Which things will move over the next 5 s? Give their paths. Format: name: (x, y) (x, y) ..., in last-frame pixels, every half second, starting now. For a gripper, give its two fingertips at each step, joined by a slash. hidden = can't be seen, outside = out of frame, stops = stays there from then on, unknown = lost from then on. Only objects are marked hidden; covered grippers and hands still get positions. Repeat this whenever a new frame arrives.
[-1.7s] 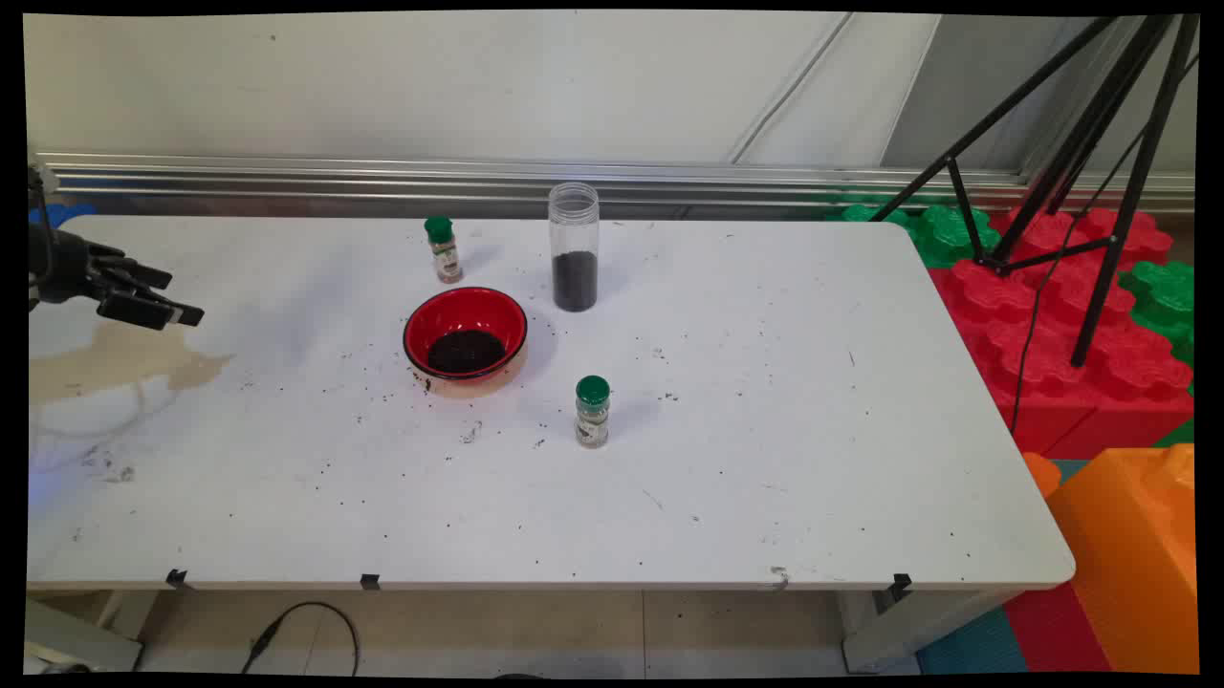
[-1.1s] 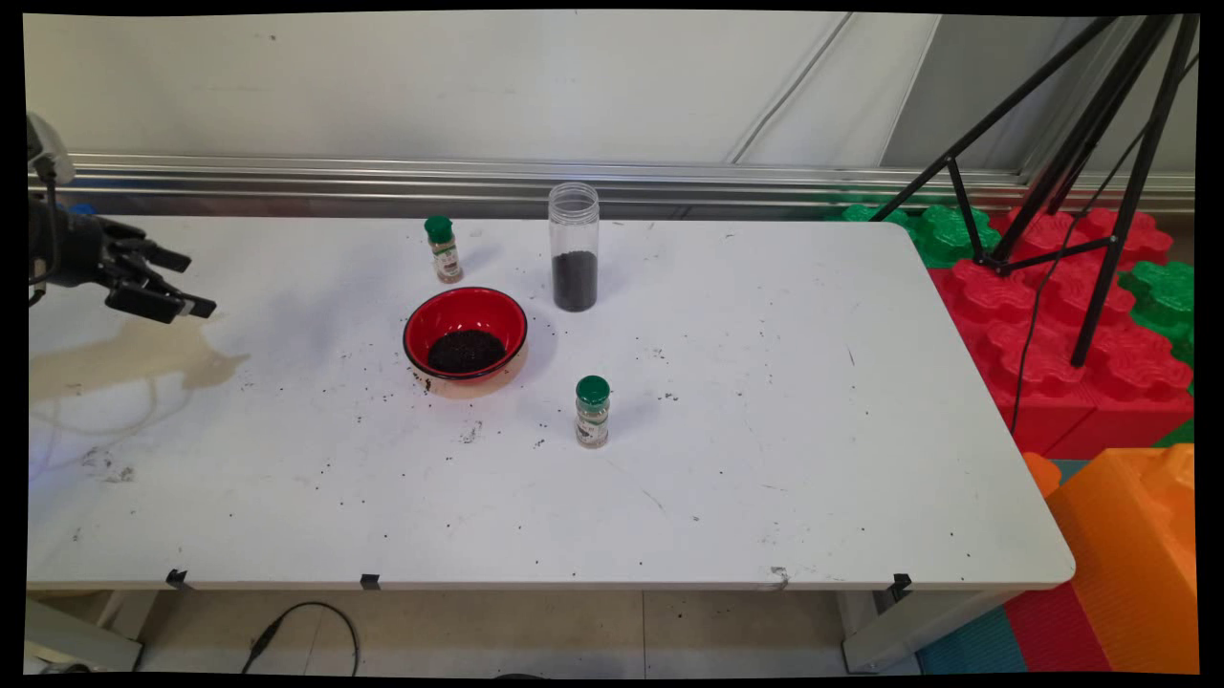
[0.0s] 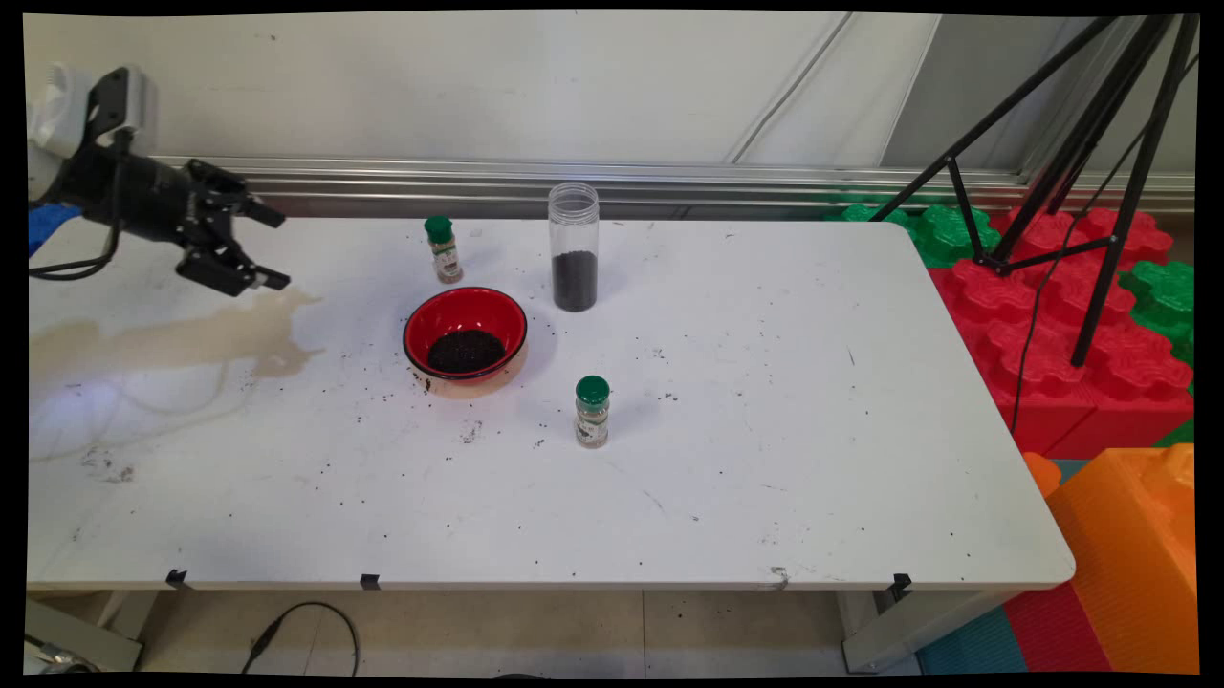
black robot gripper: (287, 283)/(283, 220) (342, 264)/(339, 205) (397, 245)/(395, 190) (447, 235)/(443, 183) (486, 241)/(485, 193) (519, 248)/(517, 201) (549, 254)/(544, 208) (571, 256)/(564, 209) (584, 256)/(576, 207) (594, 253)/(586, 204) (603, 249)/(596, 201)

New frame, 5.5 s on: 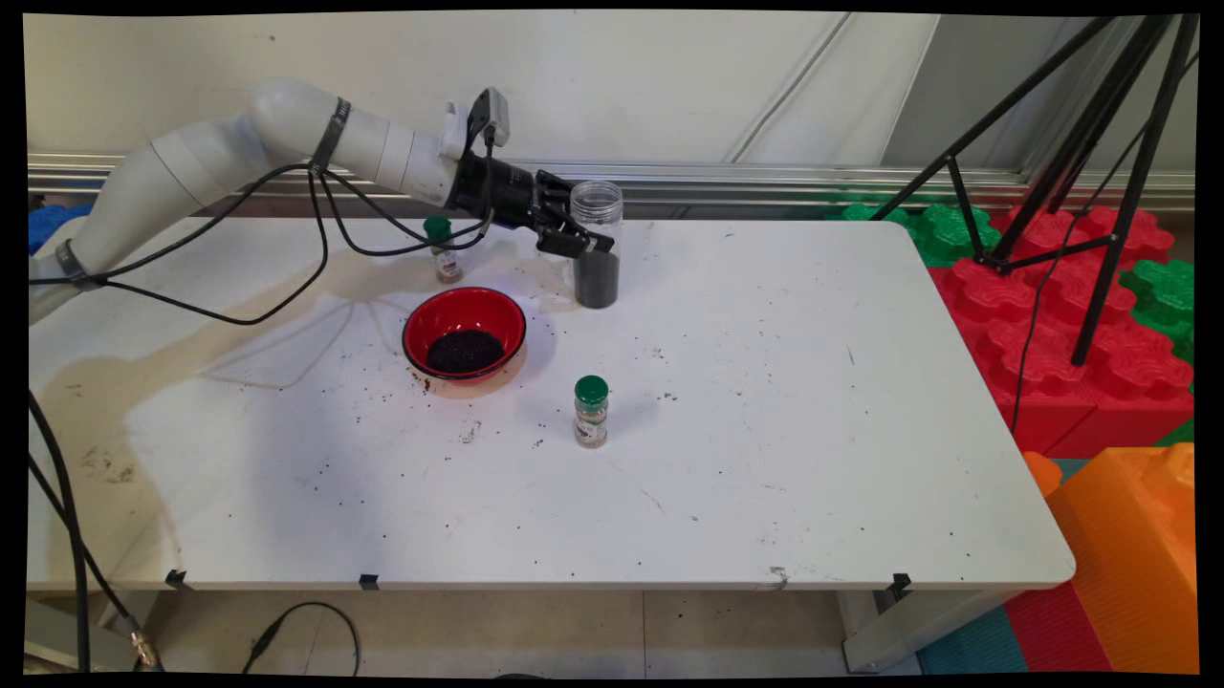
clear jar of dark grains: (597, 245) (591, 221) (586, 198) (564, 171) (538, 159) (517, 165) (498, 181) (479, 196) (474, 211) (471, 219) (467, 218)
black robot gripper: (612, 245)/(604, 199) (606, 222)/(597, 181) (599, 200)/(590, 163) (578, 177)/(570, 139) (550, 168)/(548, 127) (529, 183)/(531, 137) (511, 202)/(515, 156) (493, 220)/(500, 175) (484, 237)/(494, 193) (478, 244)/(488, 207) (472, 243)/(484, 214)

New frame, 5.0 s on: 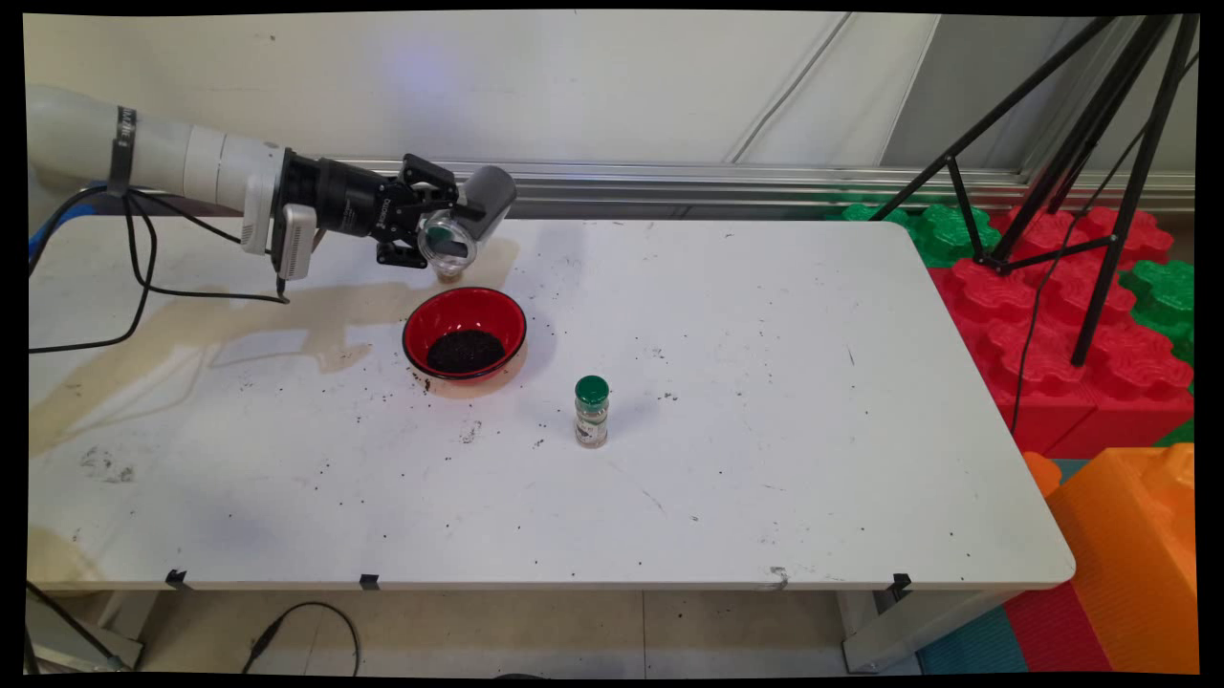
clear jar of dark grains: (467, 218) (465, 211) (466, 205) (469, 202) (469, 201) (469, 201) (468, 198) stops
black robot gripper: (472, 243)/(484, 214) (471, 230)/(478, 212) (469, 223)/(477, 211) (469, 218)/(476, 208) (468, 215)/(476, 210) (467, 212)/(474, 212) (466, 209)/(474, 212) (465, 205)/(473, 209) stops

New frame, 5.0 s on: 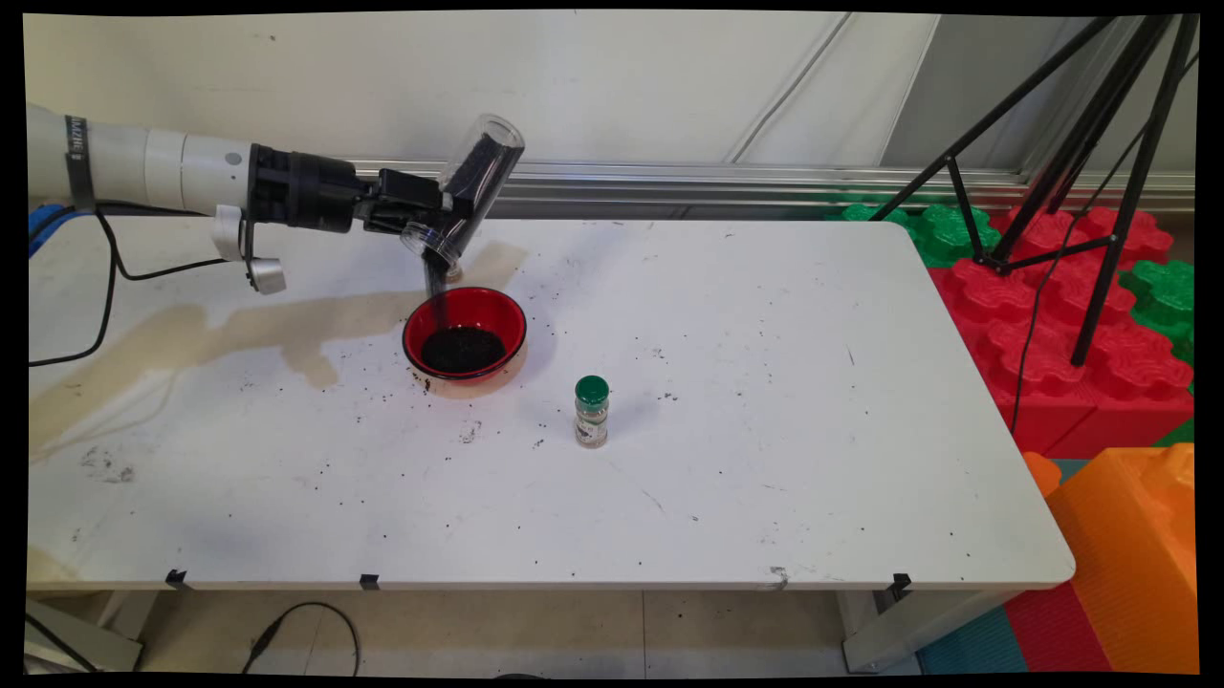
black robot gripper: (463, 199)/(471, 206) (463, 201)/(471, 208) (465, 203)/(472, 210) (467, 205)/(474, 212) (468, 208)/(476, 214) (471, 211)/(478, 214) (472, 217)/(480, 211) (472, 225)/(481, 208) (473, 232)/(483, 203) (474, 237)/(486, 188) (478, 227)/(487, 176)

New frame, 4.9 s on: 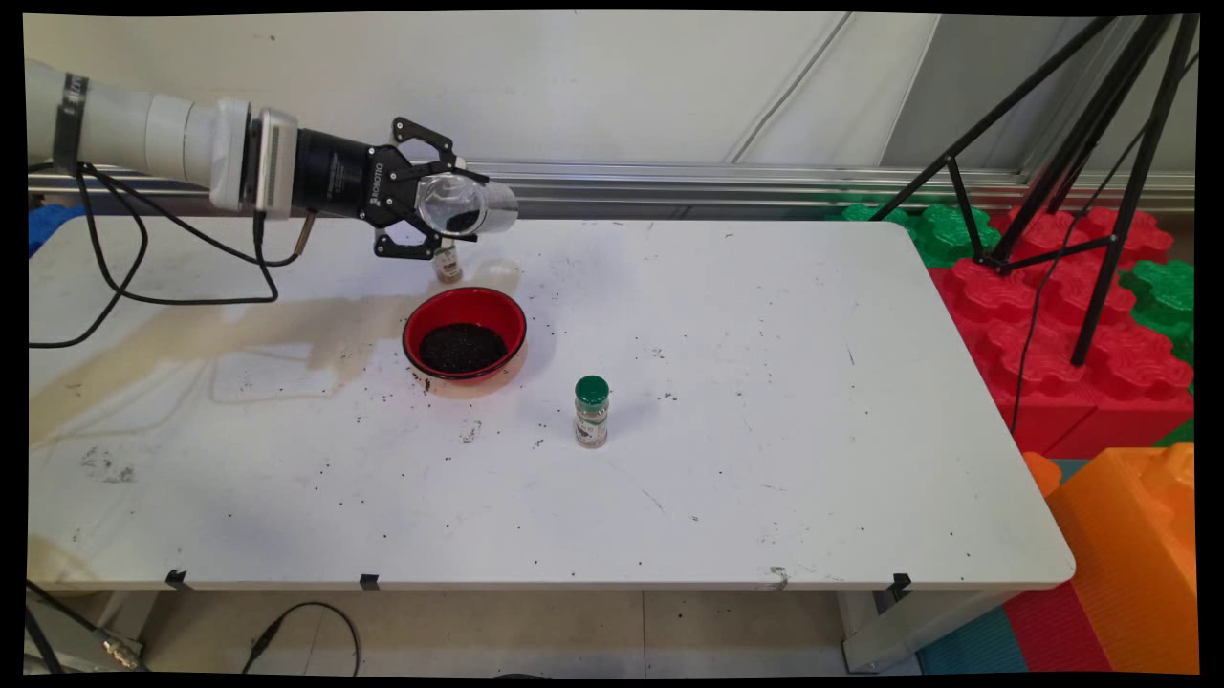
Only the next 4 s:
clear jar of dark grains: (465, 204) (476, 194) (497, 185) (523, 198) (549, 211) (574, 225) (579, 240) (584, 256) (587, 268)
black robot gripper: (476, 231)/(486, 180) (486, 217)/(493, 165) (513, 199)/(511, 149) (540, 205)/(533, 161) (567, 210)/(556, 173) (593, 217)/(578, 184) (599, 233)/(585, 197) (606, 248)/(592, 209) (610, 260)/(597, 218)

